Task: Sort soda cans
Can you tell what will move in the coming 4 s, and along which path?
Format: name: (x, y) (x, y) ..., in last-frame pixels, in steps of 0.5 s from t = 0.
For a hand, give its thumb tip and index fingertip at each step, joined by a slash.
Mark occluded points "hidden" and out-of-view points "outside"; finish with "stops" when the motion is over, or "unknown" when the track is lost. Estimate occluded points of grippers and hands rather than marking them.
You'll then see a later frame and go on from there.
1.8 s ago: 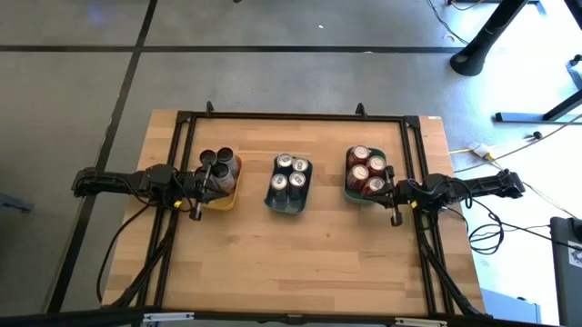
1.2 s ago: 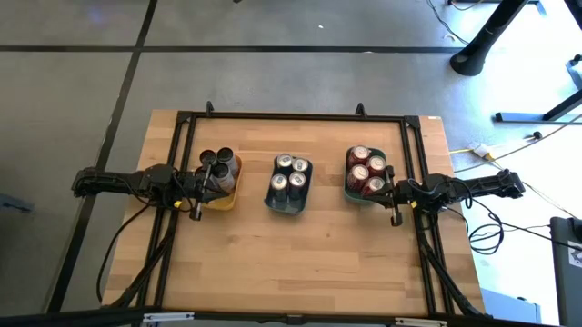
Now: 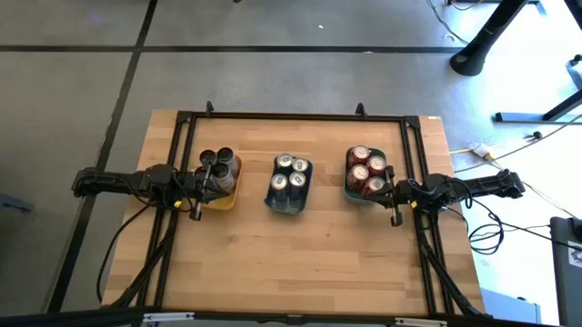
hand on the left: outside outside outside outside (134, 22)/(131, 28) (190, 39)/(188, 45) (252, 62)/(249, 68) (339, 89)/(335, 94) (414, 102)/(406, 106)

